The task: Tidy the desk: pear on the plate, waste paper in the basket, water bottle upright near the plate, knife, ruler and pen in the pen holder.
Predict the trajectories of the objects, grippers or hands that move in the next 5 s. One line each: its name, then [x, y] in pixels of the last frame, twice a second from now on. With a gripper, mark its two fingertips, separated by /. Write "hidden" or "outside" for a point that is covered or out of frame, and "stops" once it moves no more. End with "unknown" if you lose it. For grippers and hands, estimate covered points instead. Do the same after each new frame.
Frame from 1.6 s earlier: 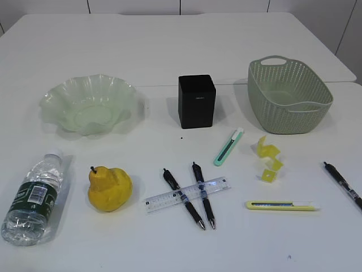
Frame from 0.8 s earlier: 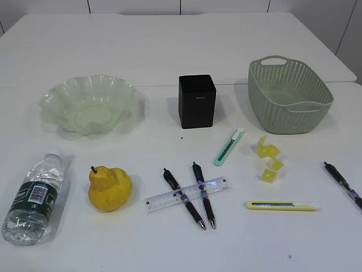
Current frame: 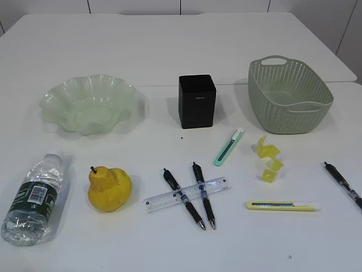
yellow pear: [110, 189] [110, 189] [110, 189] [110, 189] [110, 189] [110, 189] [110, 189] [110, 189] [105, 168] [95, 118] [89, 93]
robot's left gripper: outside outside outside outside [66, 127]/[94, 140] [84, 154]/[111, 166] [92, 171]/[118, 182] [96, 177]/[118, 186] [99, 179]/[113, 185] [98, 115]/[113, 120] [78, 86]/[92, 88]

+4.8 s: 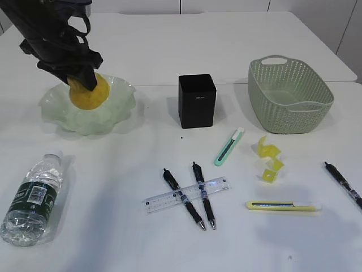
yellow pear: [89, 91] [89, 98] [89, 104] [90, 107] stops
robot's left gripper: [77, 81]/[92, 84] [85, 88]/[98, 90] [78, 101]/[91, 101] [75, 102]/[95, 102] [65, 78]/[88, 78] [25, 30]/[54, 32] outside/[16, 99] outside outside outside outside
robot's right gripper: outside outside outside outside outside outside outside outside [307, 118]/[340, 118] [271, 139]/[299, 135] [261, 150]/[286, 146]

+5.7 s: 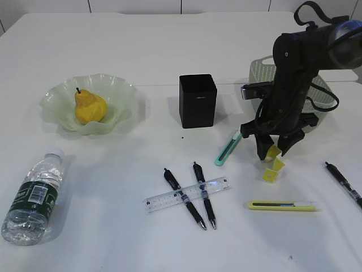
crumpled yellow waste paper: [272, 162] [266, 163] [264, 143] [270, 97] [285, 76] [284, 93] stops
robot's left gripper: outside outside outside outside outside outside outside outside outside outside outside/[31, 149]
robot's right gripper: [262, 156]/[280, 152] [270, 155]/[272, 155] [272, 142]/[272, 142] [270, 83]/[270, 83] [307, 46]/[307, 46] [292, 79]/[298, 79] [286, 72]/[306, 74] [292, 43]/[313, 45] [321, 57]/[346, 58] outside outside

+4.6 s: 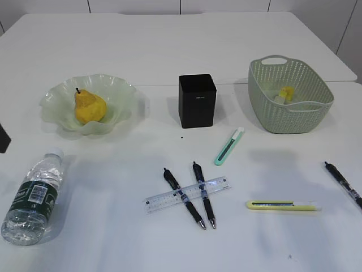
clear water bottle with green label: [34, 199] [34, 199] [34, 199] [34, 199] [34, 199] [34, 199] [34, 199] [32, 198] [26, 190] [12, 169] [11, 168]
robot's left gripper: outside outside/[39, 155] [14, 173]/[52, 171] [24, 168]/[60, 166] [26, 180]/[62, 179] [32, 182]/[61, 181] [34, 182]/[58, 181] [36, 181]/[57, 180] [32, 170]/[53, 170] [6, 149]/[29, 151] [3, 146]/[26, 149]

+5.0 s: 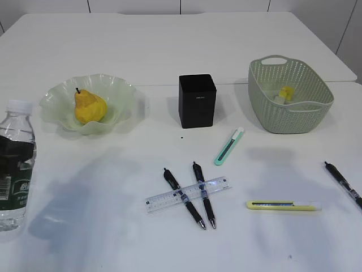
clear water bottle with green label: [11, 168] [28, 120] [50, 122] [74, 126] [97, 129] [108, 134] [112, 132] [111, 133] [109, 136] stops
robot's left gripper: [3, 146]/[26, 149] [17, 100]/[38, 104] [45, 81]/[63, 84] [66, 110]/[83, 116] [95, 111]/[110, 119] [106, 122]/[120, 128] [110, 124]/[123, 131] [108, 123]/[124, 130] [104, 132]/[124, 143] [97, 98]/[120, 110] [69, 45]/[97, 57]

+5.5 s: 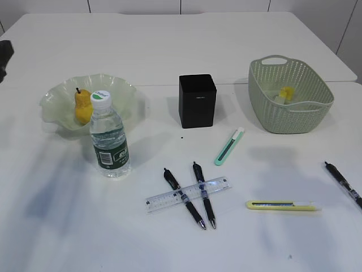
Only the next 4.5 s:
robot's left gripper: outside/[5, 46] outside outside outside outside outside outside stops
robot's right gripper: outside outside outside outside outside outside [344, 143]/outside [271, 99]/[298, 99] [233, 110]/[255, 113] [226, 126]/[246, 131]

